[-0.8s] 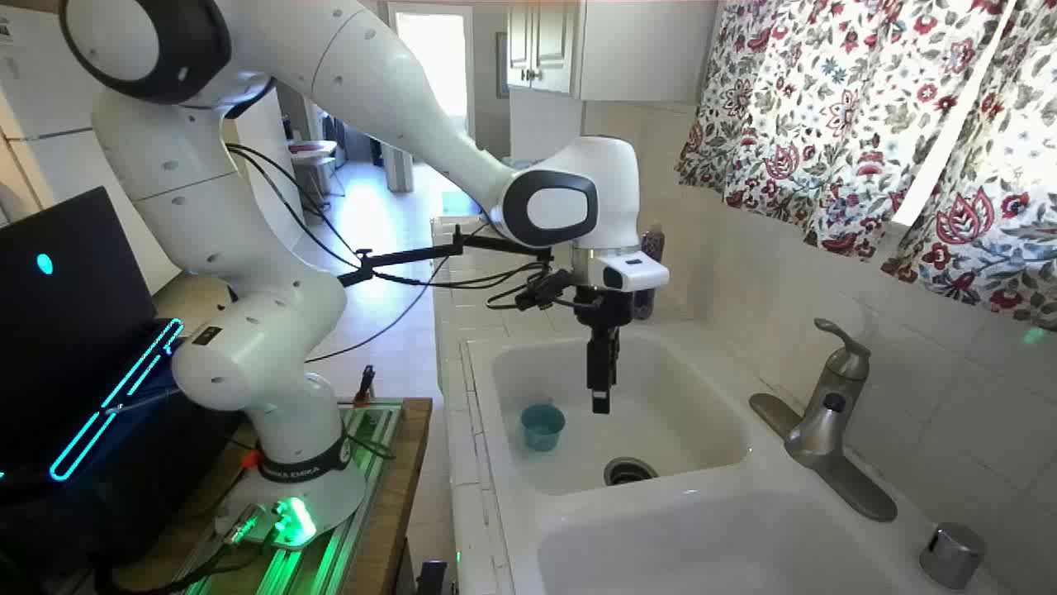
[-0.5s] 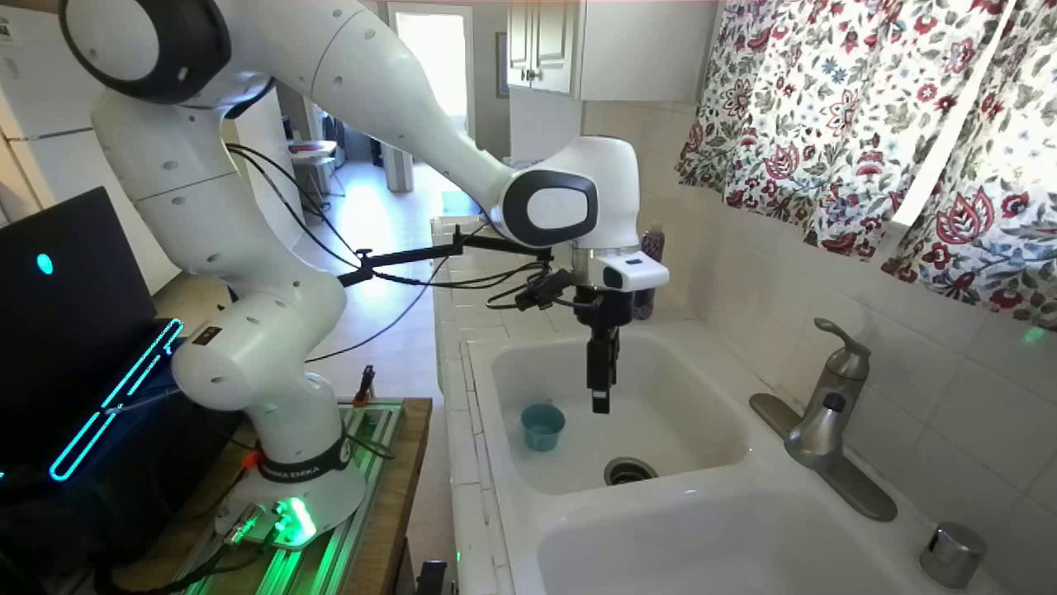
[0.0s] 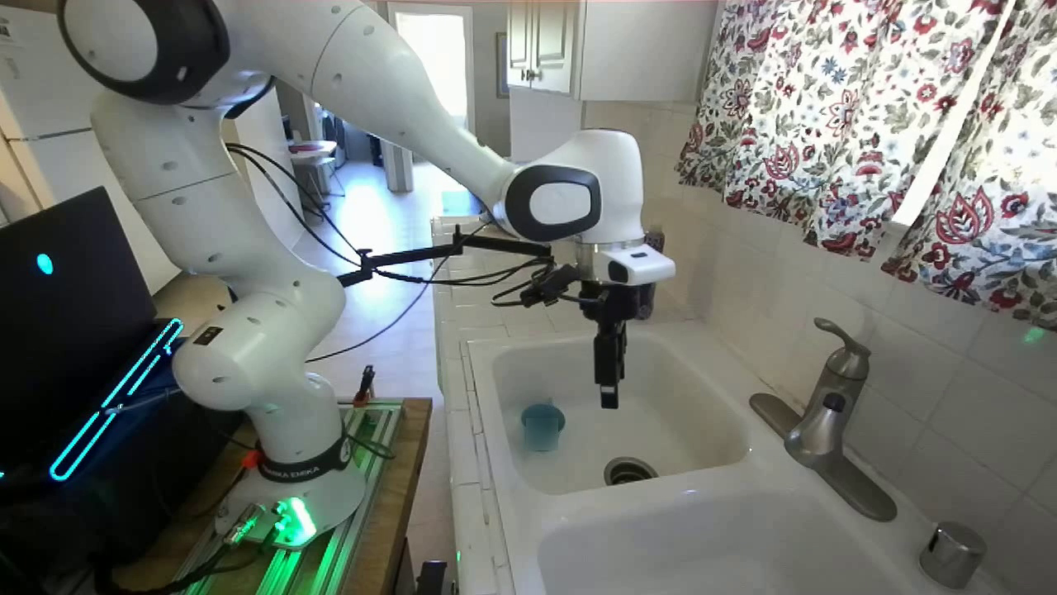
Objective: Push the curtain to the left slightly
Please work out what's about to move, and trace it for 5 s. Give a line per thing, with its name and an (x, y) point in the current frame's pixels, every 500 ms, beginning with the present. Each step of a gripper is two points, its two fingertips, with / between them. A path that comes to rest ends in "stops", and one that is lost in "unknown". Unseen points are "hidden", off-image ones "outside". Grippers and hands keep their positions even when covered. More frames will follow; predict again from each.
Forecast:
gripper: (610, 407)/(616, 381) (696, 333)/(696, 308) (784, 216)/(774, 195) (859, 107)/(841, 89) (861, 110)/(842, 91) (861, 110)/(842, 91) (877, 54)/(844, 41) (932, 1)/outside (961, 3)/(922, 1) outside outside

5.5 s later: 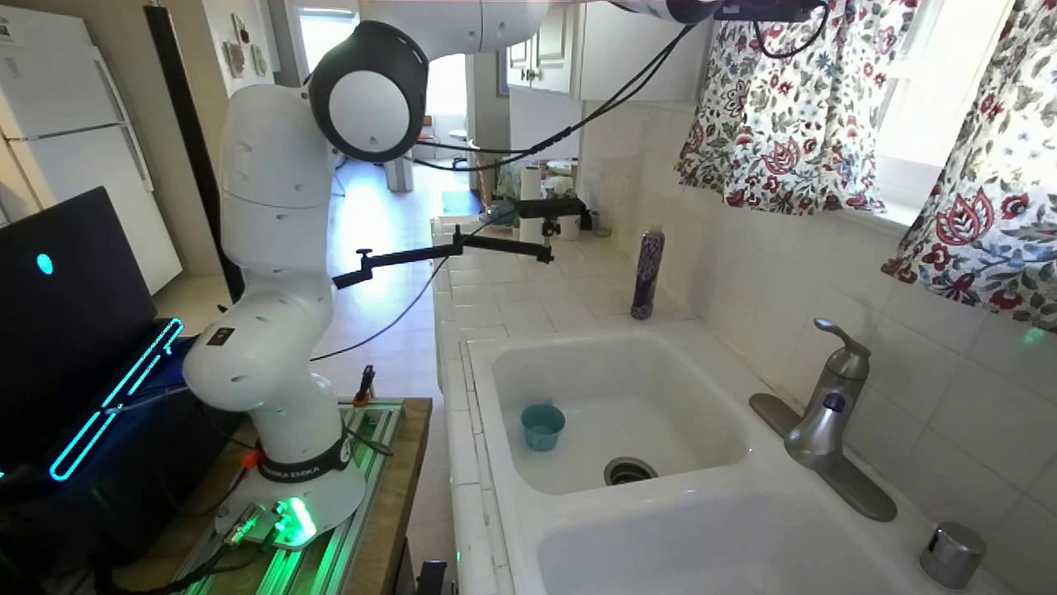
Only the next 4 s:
floral curtain panel: (796, 99) (782, 96) (768, 93) (754, 91) (750, 91) (753, 91) (760, 92) stops
gripper: outside outside outside outside outside (796, 3)/(772, 4) outside outside (763, 13)/(722, 11)

